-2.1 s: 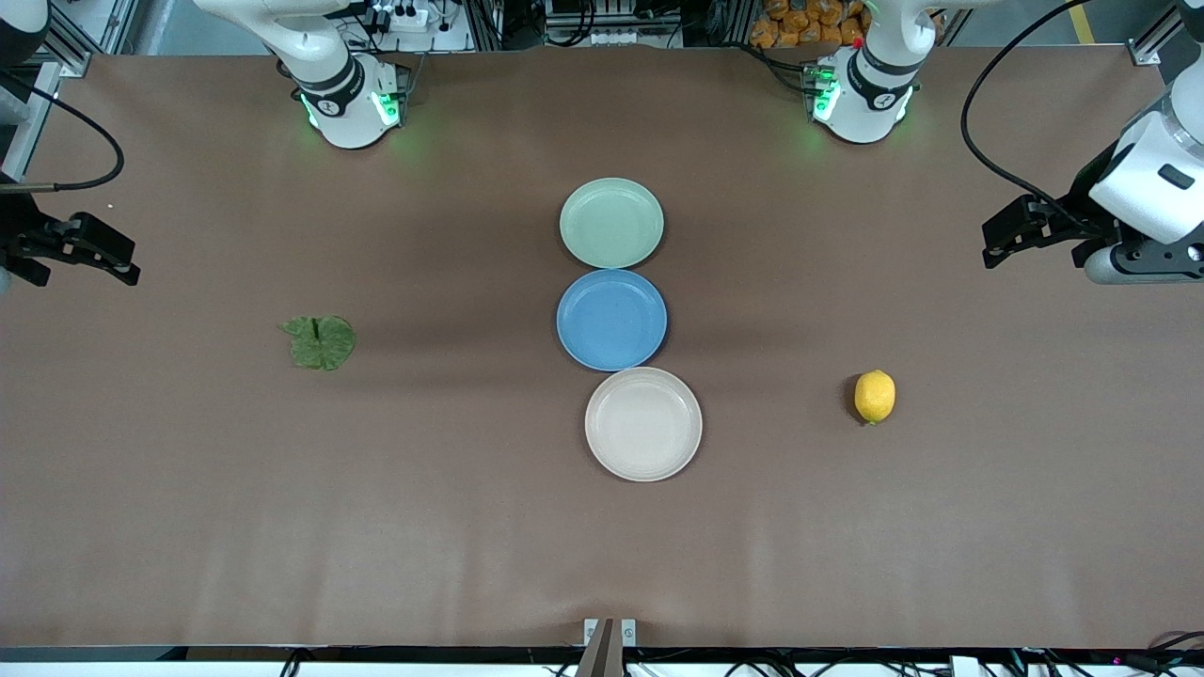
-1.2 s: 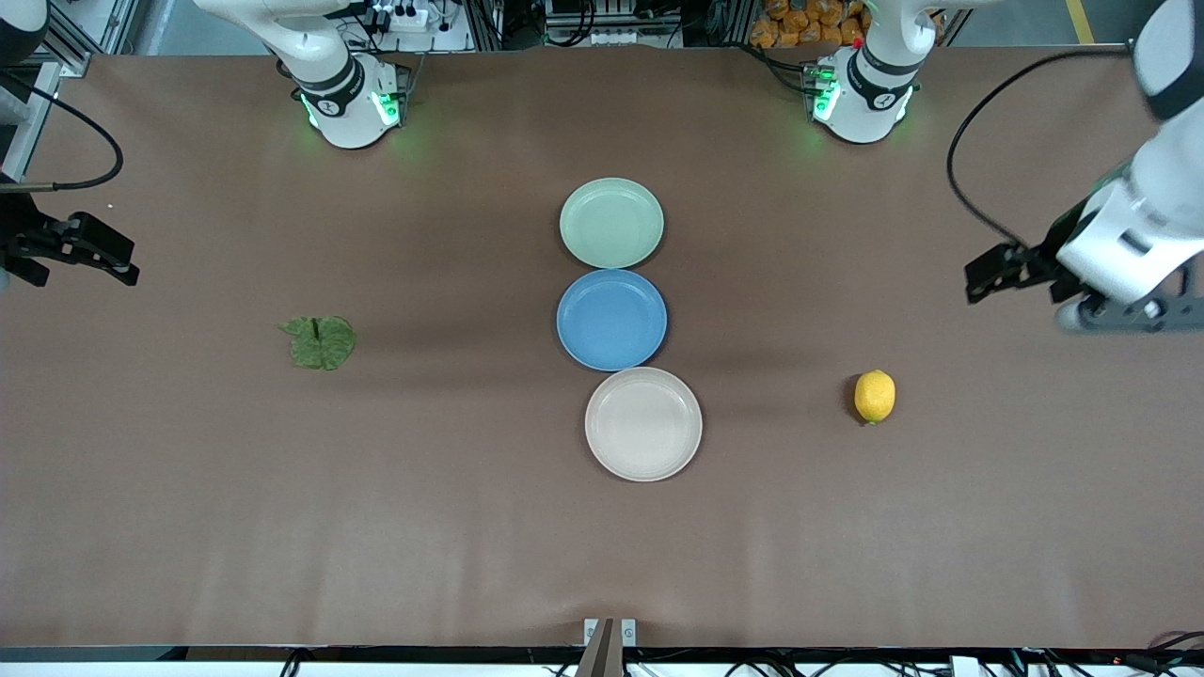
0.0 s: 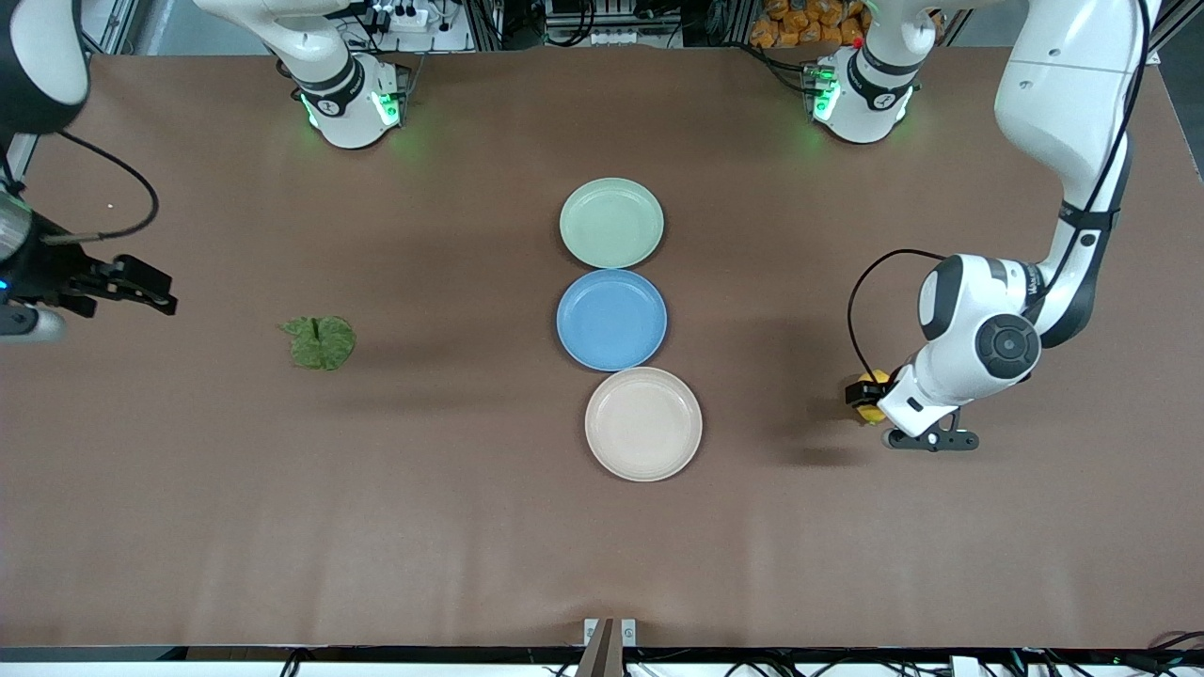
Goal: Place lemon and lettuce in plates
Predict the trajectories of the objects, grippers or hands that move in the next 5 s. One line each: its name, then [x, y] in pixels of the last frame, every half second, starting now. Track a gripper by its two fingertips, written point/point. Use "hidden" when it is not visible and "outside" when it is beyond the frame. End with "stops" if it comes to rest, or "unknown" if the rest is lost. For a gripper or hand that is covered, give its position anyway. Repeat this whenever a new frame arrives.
yellow lemon: [875, 395] [873, 398] [871, 399] [873, 406] [780, 392] [699, 388] [674, 387] hidden hidden hidden hidden
green lettuce leaf: [320, 342] [320, 342] [320, 342] [320, 342] [320, 342] [320, 342] [318, 343] [323, 342] [372, 327] hidden hidden
robot's left gripper: [856, 404]/[908, 405] [847, 395]/[897, 396] [850, 393]/[888, 394] [856, 404]/[892, 404] [764, 391]/[803, 391] [670, 380]/[706, 378] [643, 388]/[676, 383] [637, 385]/[670, 378] [638, 385]/[670, 379] [632, 389]/[674, 381] [626, 407]/[677, 398]
robot's right gripper: [96, 309]/[170, 307] [160, 335]/[224, 333] [238, 330]/[291, 329] [266, 328]/[314, 327] [286, 340]/[333, 339] [305, 344]/[344, 343] [326, 343]/[329, 343] [320, 333]/[322, 333] [386, 320]/[388, 320] [465, 279]/[467, 279] [543, 235]/[546, 235]

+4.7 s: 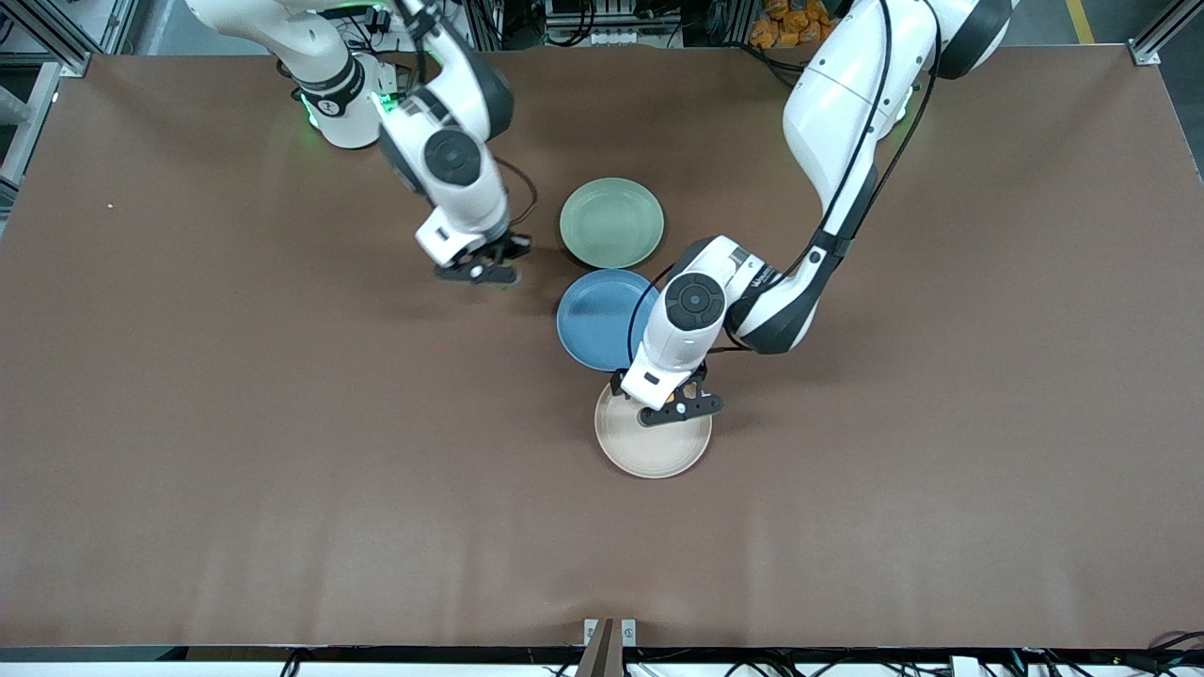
robot's left gripper: [626, 394]/[675, 385] [643, 415]/[698, 405] [774, 389]/[842, 384] [908, 341]/[986, 343] [959, 283]/[1040, 286] [973, 267]/[1054, 270] [982, 263]/[1064, 265] [991, 265]/[1075, 265] [993, 265]/[1077, 265] [1010, 268]/[1093, 266] [1024, 274]/[1107, 270]
robot's right gripper: [499, 259]/[501, 259] [574, 221]/[576, 221] [599, 209]/[603, 209] [589, 212]/[623, 215] [544, 224]/[595, 230] [446, 273]/[501, 278] [330, 315]/[387, 318] [192, 325]/[259, 324] [112, 302]/[189, 301] [62, 287]/[145, 289] [55, 284]/[138, 286]

